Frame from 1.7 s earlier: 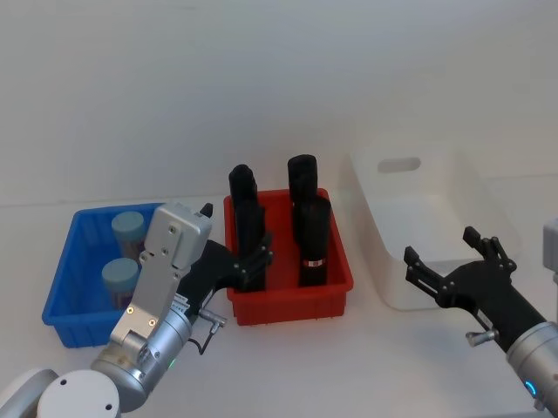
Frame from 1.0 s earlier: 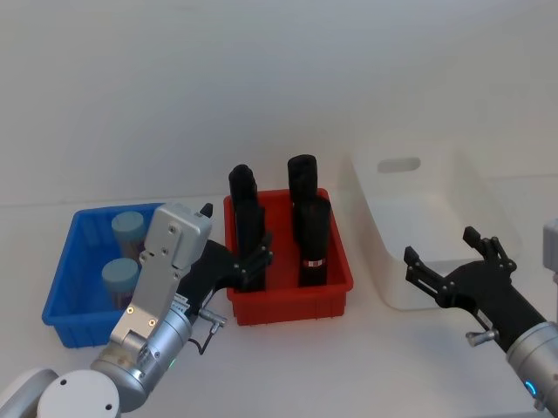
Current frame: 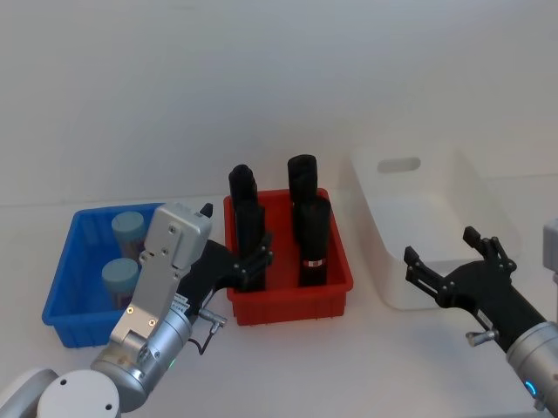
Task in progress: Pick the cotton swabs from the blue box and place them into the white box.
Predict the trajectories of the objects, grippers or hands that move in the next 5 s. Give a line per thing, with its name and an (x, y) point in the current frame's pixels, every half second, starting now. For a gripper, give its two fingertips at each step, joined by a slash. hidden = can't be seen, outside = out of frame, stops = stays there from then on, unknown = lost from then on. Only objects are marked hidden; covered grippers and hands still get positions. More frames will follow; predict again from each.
cotton swab jar with blue lid: (123, 284) (123, 284) (123, 284) hidden hidden (123, 284) (123, 284) (123, 284) (128, 282) (130, 265) (146, 236)
robot's left gripper: (208, 211)/(265, 238) (203, 211)/(260, 237) (176, 213)/(231, 234) (145, 222)/(198, 236) (113, 236)/(165, 246) (95, 251)/(147, 259) (93, 260)/(144, 267) (98, 264)/(144, 269) (110, 266)/(142, 269) (110, 242)/(144, 248) (122, 205)/(156, 215)

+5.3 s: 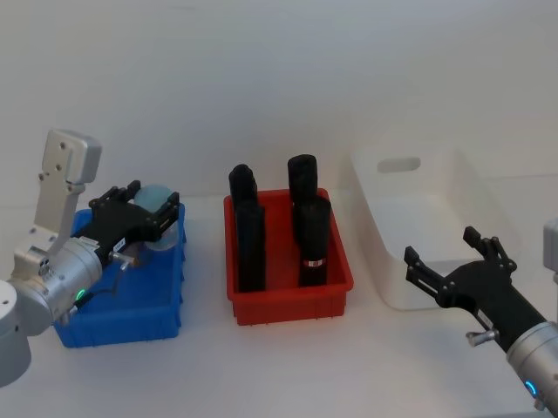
cotton swab jar with blue lid: (157, 218) (188, 208) (219, 199) (250, 189) (252, 188) stops
robot's left gripper: (140, 188)/(173, 199) (181, 169)/(211, 181) (220, 157)/(248, 171) (234, 153)/(261, 168) (238, 152)/(264, 167) stops
robot's right gripper: (409, 253)/(465, 232) (409, 253)/(465, 232) (409, 253)/(465, 232) (408, 253)/(464, 232) (380, 260)/(434, 232) (356, 248)/(406, 215) (353, 230)/(396, 196) (335, 221)/(373, 186) (313, 220)/(347, 184) (285, 225)/(316, 187) (265, 226)/(292, 186)

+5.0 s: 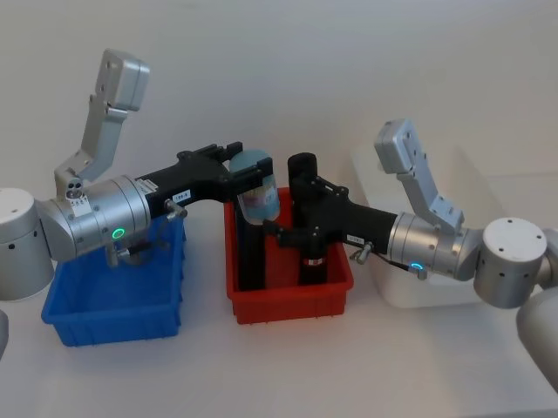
cotton swab jar with blue lid: (255, 186) (256, 185) (256, 185) (254, 181) (255, 178) (268, 170) (304, 147) (340, 125) (393, 107) (439, 114) (453, 149)
robot's right gripper: (265, 226)/(292, 186) (254, 224)/(280, 183) (248, 215)/(267, 184) (245, 211)/(261, 185) (244, 209)/(260, 182) (257, 200)/(274, 174) (283, 181)/(302, 158) (323, 149)/(347, 129) (373, 126)/(401, 112) (418, 131)/(450, 123) (431, 170)/(463, 165)

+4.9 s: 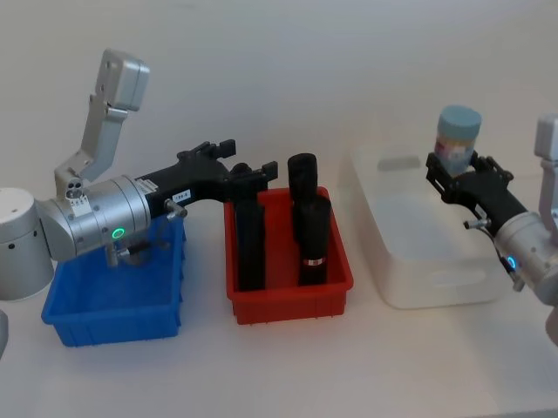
cotton swab jar with blue lid: (456, 141) (442, 180) (432, 240) (429, 269) stops
robot's left gripper: (232, 148)/(272, 171) (232, 148)/(272, 171) (232, 148)/(272, 171) (232, 148)/(272, 171) (232, 148)/(272, 171) (229, 159)/(271, 183) (222, 179)/(269, 205) (216, 196)/(267, 223) (209, 209)/(265, 236) stops
robot's right gripper: (432, 160)/(464, 154) (420, 206)/(450, 201) (408, 221)/(448, 214) (411, 207)/(457, 199) (424, 180)/(474, 171) (423, 189)/(473, 179) (418, 215)/(470, 201) (412, 239)/(467, 221) (409, 253)/(465, 232) (409, 253)/(465, 232) (405, 252)/(460, 231)

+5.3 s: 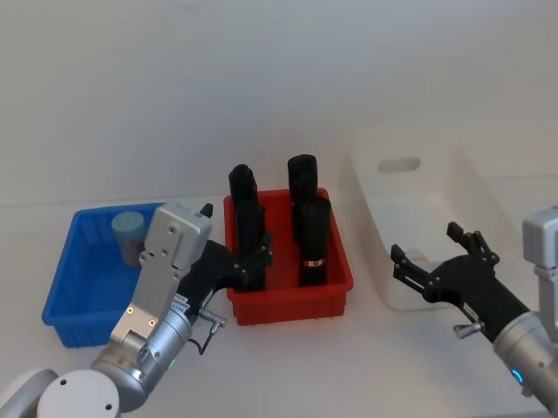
black roll with red label: (314, 242) (314, 242) (314, 242) (314, 242) (314, 242) (313, 242) (315, 228) (317, 214) (327, 196) (357, 175) (397, 167)
robot's right gripper: (394, 250)/(448, 227) (358, 244)/(406, 217) (318, 235)/(362, 206) (303, 230)/(345, 201) (297, 230)/(338, 202) (290, 231)/(327, 206) (294, 222)/(315, 207) (297, 201)/(320, 187) (311, 173)/(336, 158) (345, 154)/(373, 139) (386, 145)/(415, 131)

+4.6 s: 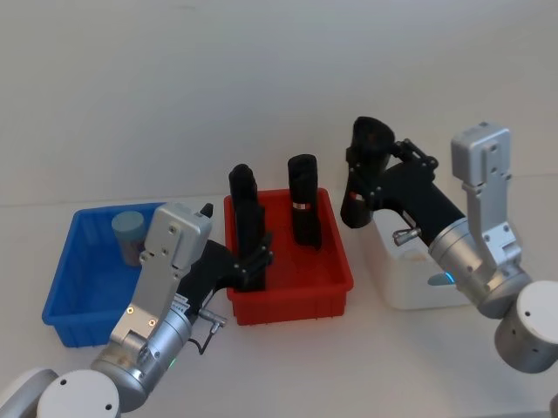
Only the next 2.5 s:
cotton swab jar with blue lid: (429, 269) (429, 269) (429, 269) (434, 272) (440, 275) (439, 275)
black roll with red label: (365, 172) (405, 166) (405, 189) (408, 212) (411, 228) (410, 228)
robot's right gripper: (352, 151)/(381, 137) (393, 146)/(422, 133) (399, 165)/(426, 154) (384, 185)/(419, 171) (375, 190)/(424, 170) (375, 187)/(424, 167)

